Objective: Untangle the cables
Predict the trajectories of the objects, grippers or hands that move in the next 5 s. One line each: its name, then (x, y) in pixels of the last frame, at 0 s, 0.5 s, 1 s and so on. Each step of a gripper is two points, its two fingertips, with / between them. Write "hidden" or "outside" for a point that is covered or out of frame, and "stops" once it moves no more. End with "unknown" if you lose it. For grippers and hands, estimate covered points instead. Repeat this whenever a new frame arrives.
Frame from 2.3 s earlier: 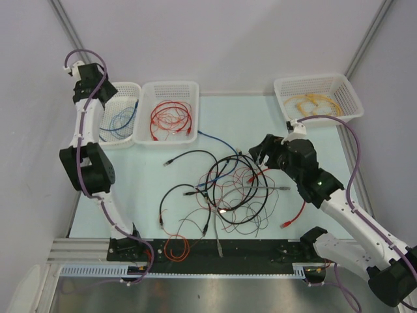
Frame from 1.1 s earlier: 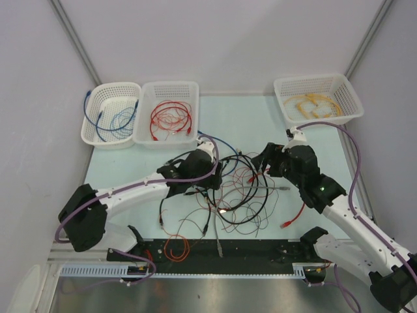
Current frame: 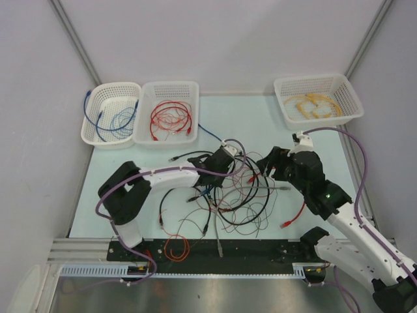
blue network cable: (218, 160) (233, 173) (235, 180) (233, 178) (232, 179) (231, 177) (240, 166) (247, 159) (240, 163) (223, 158) (159, 126)
thin red wire: (235, 195) (237, 197) (238, 201) (238, 201) (238, 201) (238, 201) (239, 203) (239, 209) stops
black network cable: (200, 170) (218, 177) (224, 182) (224, 183) (225, 183) (227, 183) (236, 188) (238, 190) stops
robot's left gripper: (218, 180)/(218, 180) (230, 177)/(230, 177) (233, 187)/(233, 187) (230, 185)/(230, 185) (229, 186)/(229, 186) (229, 188)/(229, 188) (218, 188)/(228, 197) (206, 169)/(225, 181) (238, 172)/(250, 187) (243, 175)/(243, 175) (155, 129)/(155, 129)
robot's right gripper: (258, 162)/(274, 164) (258, 158)/(273, 160) (252, 153)/(265, 156) (252, 160)/(263, 167) (245, 154)/(250, 163) (243, 148)/(244, 153) (250, 146)/(250, 146) (250, 145)/(250, 145) (240, 151)/(240, 151) (234, 151)/(242, 155) (245, 151)/(258, 154)

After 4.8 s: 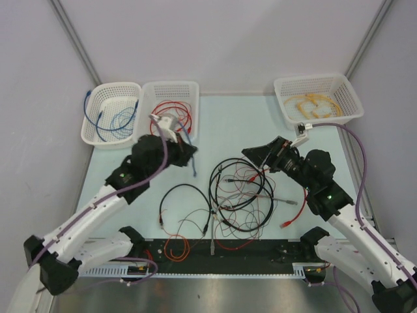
blue network cable: (185, 143) (124, 104) (91, 100) (92, 100) (103, 94) (103, 96) (107, 106) (112, 112) stops
robot's left gripper: (196, 148)/(196, 148) (126, 108)/(126, 108) (110, 102)/(110, 102) (110, 106)/(110, 106) (129, 95)/(129, 95) (120, 100)/(120, 100) (121, 102)/(133, 99) (120, 94)/(141, 88) (196, 163)/(217, 169) (204, 181)/(221, 186) (203, 177)/(223, 183)
robot's right gripper: (243, 150)/(255, 152) (247, 153)/(261, 156) (248, 156)/(262, 158) (248, 156)/(262, 159) (247, 157)/(262, 160) (246, 158)/(261, 161) (245, 158)/(260, 162) (245, 158)/(260, 161) (247, 157)/(262, 161) (250, 160)/(265, 164) (253, 168)/(269, 172)

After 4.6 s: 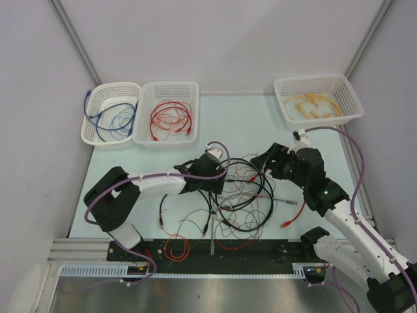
thin red wire: (239, 209) (239, 209) (239, 205) (240, 198) (248, 173) (242, 159) (241, 159) (223, 151) (187, 134) (170, 129) (162, 117)
robot's left gripper: (204, 182)/(222, 188) (206, 182)/(226, 189) (207, 187)/(226, 195) (203, 190)/(223, 197) (191, 166)/(211, 171) (210, 154)/(223, 171) (240, 162)/(248, 183) (257, 168)/(257, 168) (210, 103)/(210, 103) (173, 60)/(173, 60) (180, 63)/(180, 63)
robot's right gripper: (252, 160)/(267, 164) (252, 172)/(269, 176) (246, 185)/(259, 188) (245, 197)/(245, 197) (250, 132)/(250, 132) (240, 117)/(240, 117) (233, 122)/(233, 122) (233, 125)/(234, 125) (263, 123)/(282, 124) (254, 141)/(275, 142) (253, 136)/(275, 139)

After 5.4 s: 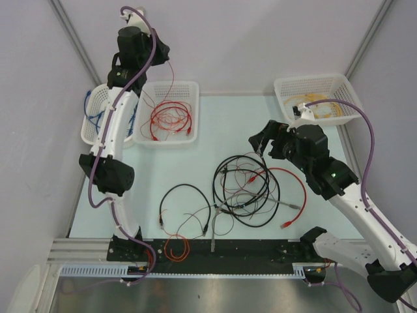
thin red wire: (158, 106) (166, 90) (175, 109) (173, 116) stops
red network cable: (287, 191) (287, 191) (287, 191) (287, 191) (287, 191) (287, 191) (287, 191) (287, 191) (287, 191) (276, 189) (268, 188)
long coiled black cable: (246, 191) (246, 191) (246, 191) (246, 191) (246, 191) (246, 191) (246, 191) (246, 191) (246, 191) (225, 191) (210, 195)
short black cable: (185, 202) (185, 202) (185, 202) (185, 202) (185, 202) (185, 202) (185, 202) (185, 202) (185, 202) (175, 205) (165, 209)
black network cable: (243, 187) (243, 187) (243, 187) (243, 187) (243, 187) (243, 187) (243, 187) (243, 187) (243, 187) (227, 190) (215, 194)
gray network cable: (241, 209) (241, 209) (241, 209) (241, 209) (241, 209) (241, 209) (241, 209) (241, 209) (241, 209) (227, 212) (217, 215)
thin dark brown wire: (230, 209) (230, 209) (230, 209) (230, 209) (230, 209) (230, 209) (230, 209) (230, 209) (230, 209) (214, 208) (202, 208)
robot's left gripper: (169, 48)/(169, 48) (174, 44)/(174, 44) (166, 73)/(185, 67) (181, 86)/(204, 86) (172, 168)/(193, 171) (173, 175)/(195, 175) (180, 206)/(199, 208) (184, 202)/(204, 204) (184, 202)/(203, 204) (183, 202)/(203, 204) (183, 198)/(202, 200)
robot's right gripper: (251, 138)/(272, 141) (250, 139)/(271, 143) (250, 141)/(271, 145) (250, 152)/(270, 155) (247, 169)/(267, 172) (249, 170)/(269, 172) (240, 180)/(261, 180) (268, 166)/(287, 177) (266, 169)/(283, 179) (253, 170)/(253, 170) (229, 180)/(246, 179)

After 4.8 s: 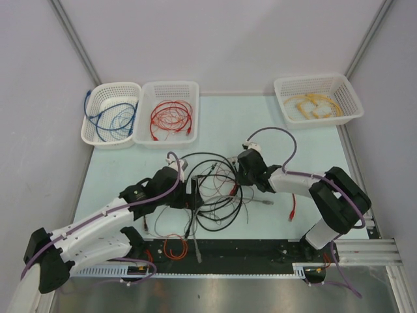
red network cable: (269, 187) (266, 188) (266, 188) (266, 188) (262, 183) (252, 177) (246, 176) stops
short black cable: (169, 207) (161, 211) stops
gray network cable: (218, 214) (216, 216) (216, 217) (216, 217) (212, 215) (208, 212) stops
robot's left gripper: (183, 200)/(203, 202) (184, 197)/(204, 198) (185, 197)/(205, 198) (186, 197)/(205, 198) (187, 196)/(206, 197) (186, 197)/(206, 198) (186, 194)/(205, 194) (196, 176)/(214, 177) (196, 183)/(214, 183) stops
robot's right gripper: (238, 179)/(238, 179) (246, 162)/(264, 164) (266, 174)/(281, 177) (276, 178)/(290, 182) (280, 178)/(283, 179) (269, 178)/(269, 178) (261, 160)/(261, 160) (252, 158)/(265, 160) (258, 189)/(271, 191) (261, 186)/(265, 187) (261, 184)/(261, 184)

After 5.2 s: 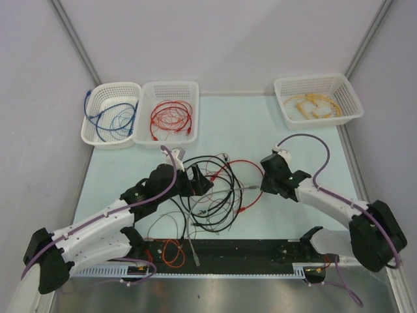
red network cable: (244, 181) (245, 181) (245, 181) (245, 181) (244, 181) (244, 180) (242, 180) (273, 167) (265, 150) (261, 150) (255, 156)
long coiled black cable: (210, 193) (210, 193) (209, 193) (209, 193) (208, 193) (207, 192) (205, 192) (239, 192) (238, 193) (234, 195) (231, 195)
black network cable: (213, 193) (213, 193) (213, 193) (213, 193) (212, 193) (211, 193) (209, 192) (234, 192) (227, 191) stops
gray network cable: (208, 211) (208, 211) (208, 211) (208, 211) (208, 211) (208, 211) (207, 211) (215, 202) (220, 201) stops
thin dark brown wire: (197, 209) (197, 209) (197, 209) (197, 209) (197, 209) (197, 209) (195, 209) (206, 210) (209, 215) stops
robot's left gripper: (194, 183)/(212, 183) (198, 176)/(214, 177) (239, 202)/(248, 215) (250, 207)/(254, 216) (243, 202)/(247, 209) (244, 205)/(244, 206) (242, 202)/(242, 202) (256, 175)/(256, 175) (242, 150)/(242, 150) (243, 157)/(243, 157) (241, 161)/(241, 161)
robot's right gripper: (264, 186)/(264, 186) (266, 164)/(266, 164) (265, 169)/(265, 169) (271, 169)/(271, 169) (274, 169)/(274, 169) (275, 169)/(275, 169) (279, 167)/(279, 167) (284, 164)/(284, 164) (279, 157)/(291, 161) (263, 144)/(276, 148) (249, 134)/(258, 139)

